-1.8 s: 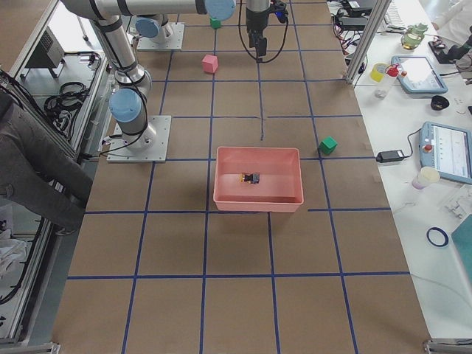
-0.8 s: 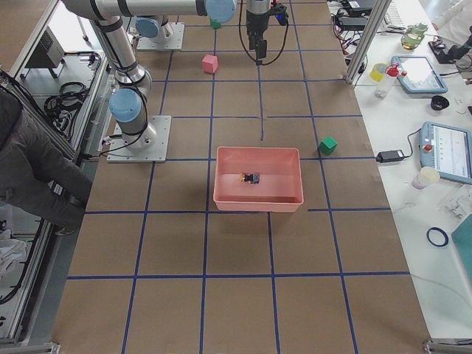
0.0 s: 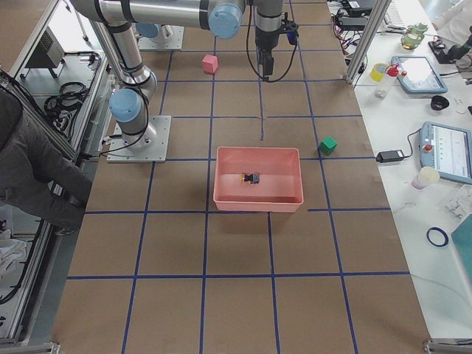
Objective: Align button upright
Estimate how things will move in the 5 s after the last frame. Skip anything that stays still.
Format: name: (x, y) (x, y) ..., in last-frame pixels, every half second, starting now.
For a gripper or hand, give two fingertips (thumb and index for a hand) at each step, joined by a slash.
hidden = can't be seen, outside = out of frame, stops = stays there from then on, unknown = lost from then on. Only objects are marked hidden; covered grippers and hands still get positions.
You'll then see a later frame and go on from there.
robot's right gripper: (261, 63)/(265, 78) (270, 97)/(270, 115) (272, 136)/(273, 155) (265, 156)/(264, 175) (262, 168)/(261, 187) (260, 172)/(259, 191) stops

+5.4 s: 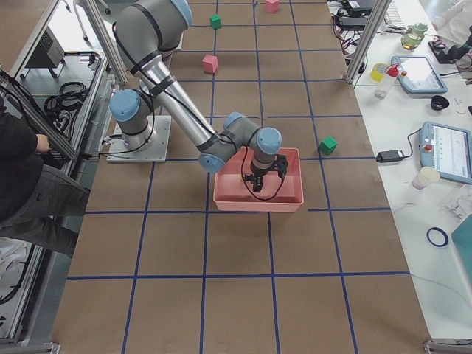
black push button with yellow cap: (250, 178) (250, 178) (251, 177) (252, 177) (255, 169) (259, 150) (264, 116) (269, 82) (265, 71) (259, 66) (257, 69)
bystander's hand: (49, 142)/(48, 150) (70, 127)/(68, 135) (67, 103)/(65, 111) (62, 79)/(59, 86) outside outside outside outside outside outside outside
robot's right gripper: (256, 171)/(255, 190) (254, 170)/(253, 189) (254, 172)/(253, 188) (255, 176)/(255, 185) (256, 169)/(257, 177) (266, 151)/(268, 160) (278, 117)/(281, 125) (275, 79)/(277, 85) (271, 67)/(272, 73) (263, 65)/(264, 70) (260, 69)/(262, 74)

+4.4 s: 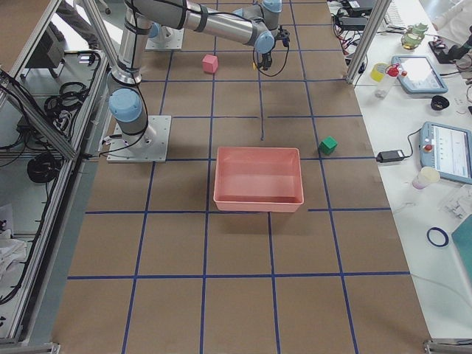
black push button with yellow cap: (260, 66) (258, 69) (256, 71) (254, 74) stops
robot's left gripper: outside outside outside outside outside outside outside outside/(257, 7) (254, 8)/(258, 17) (249, 25)/(256, 34) (245, 44)/(254, 52)
robot's right gripper: (264, 65)/(265, 70) (261, 68)/(262, 73) (258, 71)/(260, 76) (257, 70)/(258, 76) (257, 62)/(260, 74) (260, 56)/(263, 69) (264, 57)/(268, 69) (262, 54)/(268, 67) (255, 45)/(262, 58) stops

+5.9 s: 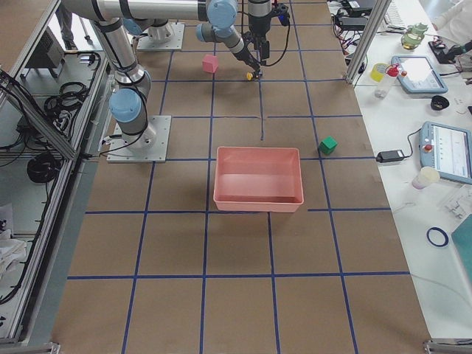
black push button with yellow cap: (254, 75) (254, 75) (254, 75) (256, 73) (260, 68) (262, 64) (261, 64) (260, 65) (260, 68) (260, 71) (261, 74)
robot's left gripper: (249, 65)/(259, 72) (249, 72)/(258, 78) (251, 74)/(256, 79) (253, 74)/(256, 77) (261, 67)/(264, 69) (262, 66)/(267, 67) (255, 71)/(261, 71) (254, 67)/(261, 67) (253, 72)/(259, 72) (256, 74)/(262, 75) (254, 74)/(265, 74)

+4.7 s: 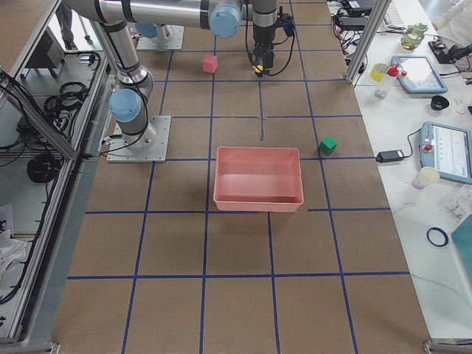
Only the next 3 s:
robot's left gripper: (256, 75)/(262, 75) (254, 71)/(269, 71) (261, 58)/(278, 57) (257, 36)/(274, 37) (251, 1)/(260, 8) outside outside
robot's right gripper: (261, 58)/(267, 73) (262, 56)/(267, 71) (262, 56)/(267, 71) (261, 55)/(267, 70) (260, 43)/(267, 57) (258, 39)/(263, 53) (257, 40)/(263, 54)

